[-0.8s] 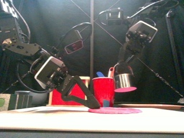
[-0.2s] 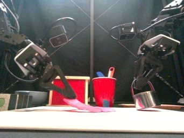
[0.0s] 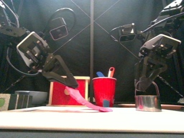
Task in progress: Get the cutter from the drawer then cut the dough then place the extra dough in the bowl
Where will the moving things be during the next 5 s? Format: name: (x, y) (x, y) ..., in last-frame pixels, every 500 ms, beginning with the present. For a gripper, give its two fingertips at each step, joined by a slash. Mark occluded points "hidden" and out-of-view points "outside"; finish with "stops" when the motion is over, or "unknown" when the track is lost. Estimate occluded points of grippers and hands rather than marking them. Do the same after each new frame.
pink dough sheet: (85, 102) (84, 110) (84, 110) (84, 110) (76, 92) (68, 75) (56, 59) (35, 77) (33, 87) hidden hidden
robot's left gripper: (71, 80)/(69, 77) (74, 79)/(72, 75) (83, 93)/(80, 93) (81, 100)/(77, 100) (78, 105)/(75, 105) (83, 57)/(80, 53) (58, 48)/(58, 45) (39, 65)/(39, 63) (37, 80)/(38, 78) (32, 81)/(40, 74) (35, 79)/(39, 73)
robot's right gripper: (141, 84)/(136, 84) (137, 80)/(132, 81) (137, 83)/(132, 84) (138, 83)/(133, 85) (138, 84)/(133, 85) (138, 85)/(133, 85) (138, 87)/(133, 87) (139, 89)/(134, 89) (139, 91)/(134, 91) (137, 90)/(133, 90) (133, 87)/(129, 87)

